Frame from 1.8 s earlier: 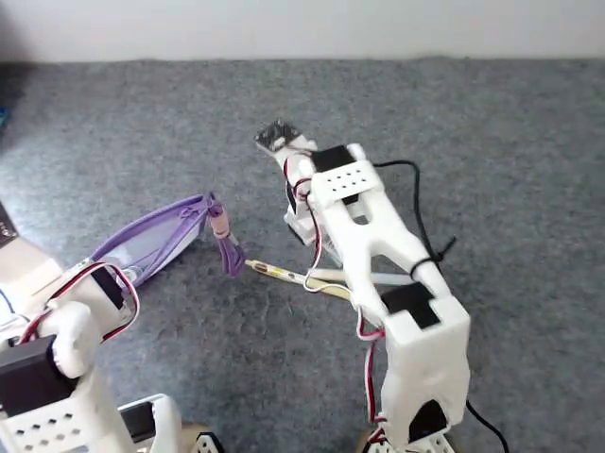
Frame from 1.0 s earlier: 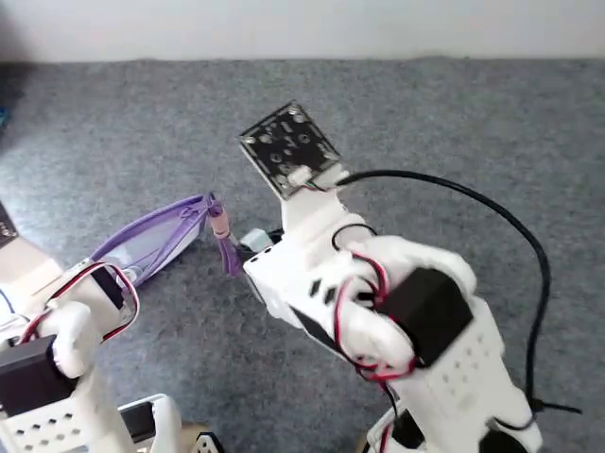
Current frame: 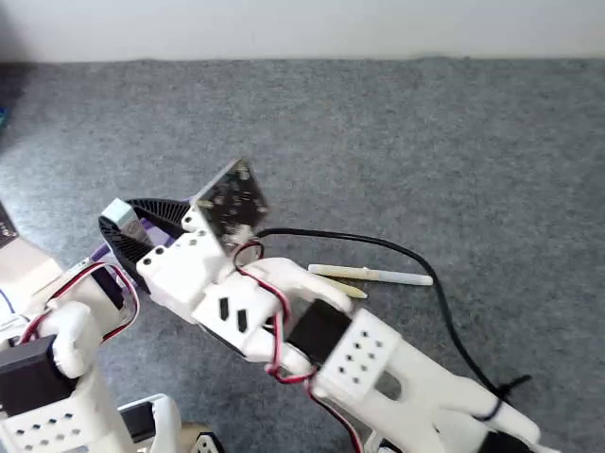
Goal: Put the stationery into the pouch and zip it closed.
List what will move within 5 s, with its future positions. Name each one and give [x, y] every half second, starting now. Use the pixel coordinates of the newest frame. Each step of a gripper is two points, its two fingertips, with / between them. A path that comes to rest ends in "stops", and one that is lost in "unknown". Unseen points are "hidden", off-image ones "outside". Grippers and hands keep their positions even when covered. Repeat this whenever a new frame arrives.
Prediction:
white pen: [370, 275] [370, 275] [370, 275] [370, 275] [370, 275] [369, 269] hidden hidden [286, 204] [185, 191] [154, 201]
right gripper: [101, 219]/[128, 201] [130, 222]/[170, 189] [302, 189]/[332, 183] [342, 276]/[369, 255] [335, 280]/[353, 259] [333, 270]/[342, 257] [339, 254]/[347, 244] [336, 222]/[347, 213] [261, 194]/[283, 180] [157, 178]/[182, 161] [127, 189]/[149, 171]

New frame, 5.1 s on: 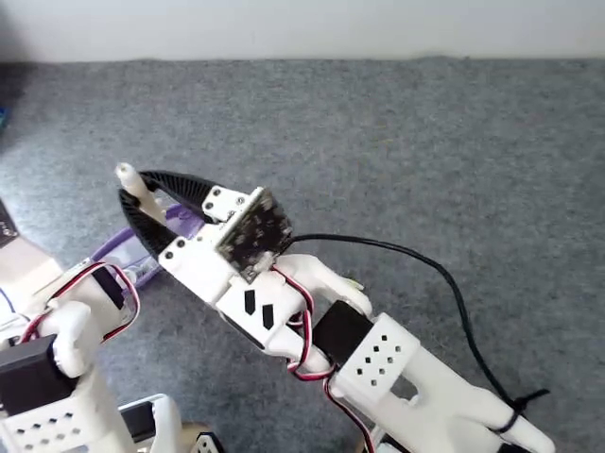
white pen: [147, 203] [144, 260] [142, 263] [141, 263] [145, 256] [151, 255] stops
yellow pen: [303, 270] hidden [303, 270] hidden hidden hidden [303, 270] [303, 270] [322, 286] [362, 296] [376, 296]
right gripper: [121, 192]/[142, 174] [181, 213]/[216, 162] [265, 165]/[274, 160] [191, 208]/[198, 203] [171, 213]/[179, 206] [210, 227]/[221, 217] [261, 262]/[283, 244] [282, 274]/[300, 256] [303, 280]/[313, 267] [343, 291]/[356, 277] [355, 289]/[374, 275]

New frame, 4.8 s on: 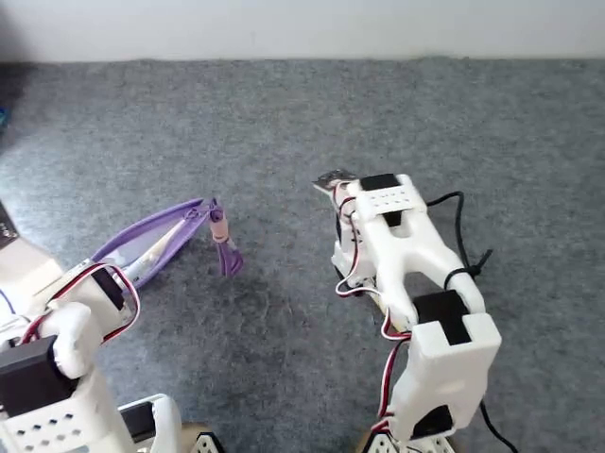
yellow pen: [377, 297] [375, 295] [378, 294] [341, 257] [234, 207] [156, 187] [150, 234] [152, 259] [150, 260] [145, 263] [141, 264]
right gripper: [356, 294]/[377, 278] [354, 280]/[369, 270] [357, 274]/[371, 265] [316, 246]/[339, 233] [216, 185]/[246, 168] [135, 159]/[165, 142] [139, 199]/[171, 180] [188, 208]/[228, 188] [183, 215]/[206, 202] [165, 209]/[173, 203] [165, 210]/[172, 204]

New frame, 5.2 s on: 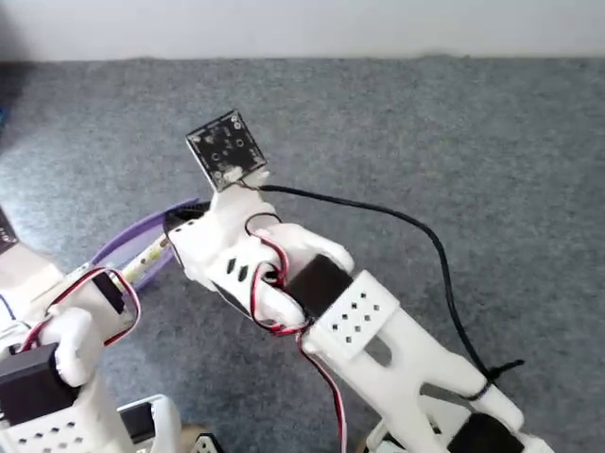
left gripper: [105, 281]/[112, 288] [105, 281]/[112, 288] [105, 281]/[112, 288] [105, 281]/[112, 288] [105, 281]/[112, 288] [105, 281]/[112, 288] [105, 281]/[112, 288] [105, 281]/[112, 288] [105, 281]/[112, 288] [105, 281]/[112, 288] [76, 278]/[128, 241]
right gripper: [164, 218]/[171, 211] [180, 210]/[187, 203] [189, 218]/[214, 200] [199, 227]/[241, 196] [202, 233]/[251, 198] [198, 236]/[235, 206] [209, 237]/[249, 205] [208, 237]/[235, 213] [206, 235]/[224, 218] [201, 227]/[216, 215] [208, 226]/[223, 211]

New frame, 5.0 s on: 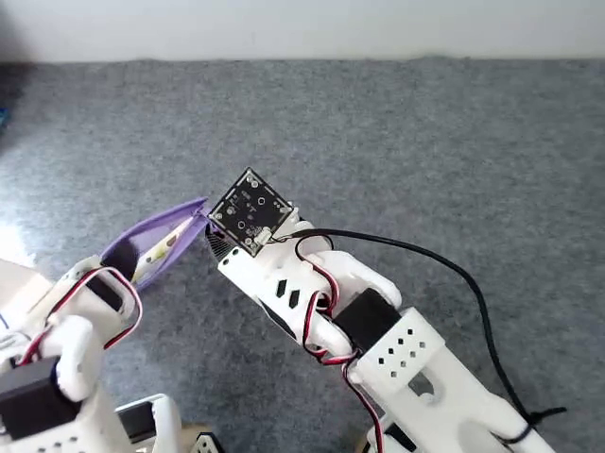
purple-edged clear zip pouch: [150, 246] [153, 251] [159, 238] [164, 224] [170, 210] [246, 179] [296, 198] [297, 198] [298, 198] [301, 192] [302, 188]
left gripper: [76, 278]/[128, 241] [50, 289]/[125, 234] [66, 271]/[135, 227] [82, 254]/[145, 220] [97, 237]/[155, 213] [172, 203]/[230, 188] [191, 220]/[253, 215] [231, 240]/[304, 264] [243, 228]/[317, 260] [264, 216]/[314, 242] [275, 210]/[308, 223]
right gripper: [208, 226]/[223, 211] [202, 201]/[215, 178] [216, 210]/[229, 189] [231, 219]/[244, 199] [245, 227]/[259, 210] [282, 238]/[297, 219] [325, 221]/[341, 202] [324, 222]/[340, 203] [323, 223]/[339, 202] [322, 217]/[339, 196] [319, 216]/[334, 195]

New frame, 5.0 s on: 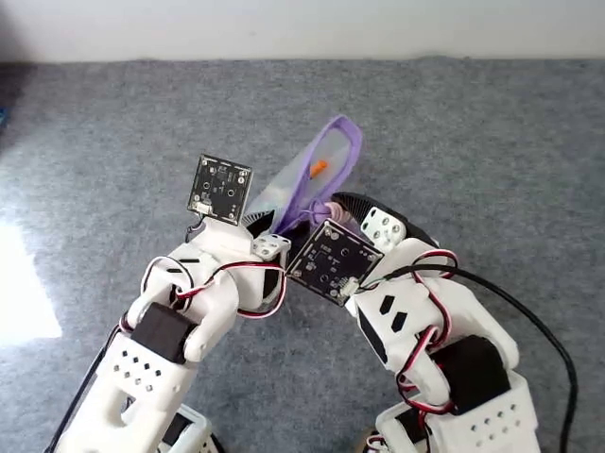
purple-edged clear zip pouch: [302, 188] [301, 184] [281, 217] [279, 222] [255, 238] [221, 240] [187, 243] [166, 244] stops
left gripper: [275, 210]/[308, 223] [268, 220]/[288, 223] [248, 251]/[268, 253] [243, 263]/[256, 265] [199, 261]/[246, 263] [157, 274]/[212, 262] [115, 287]/[177, 261] [81, 288]/[151, 253] [140, 267]/[161, 258] [181, 281]/[190, 278] [191, 293]/[199, 291]
right gripper: [319, 216]/[334, 195] [323, 199]/[338, 172] [336, 150]/[352, 124] [349, 102]/[364, 80] [361, 133]/[377, 113] [363, 165]/[385, 148] [365, 197]/[392, 182] [389, 229]/[405, 226] [402, 270]/[412, 267] [396, 287]/[404, 285] [392, 318]/[400, 316]

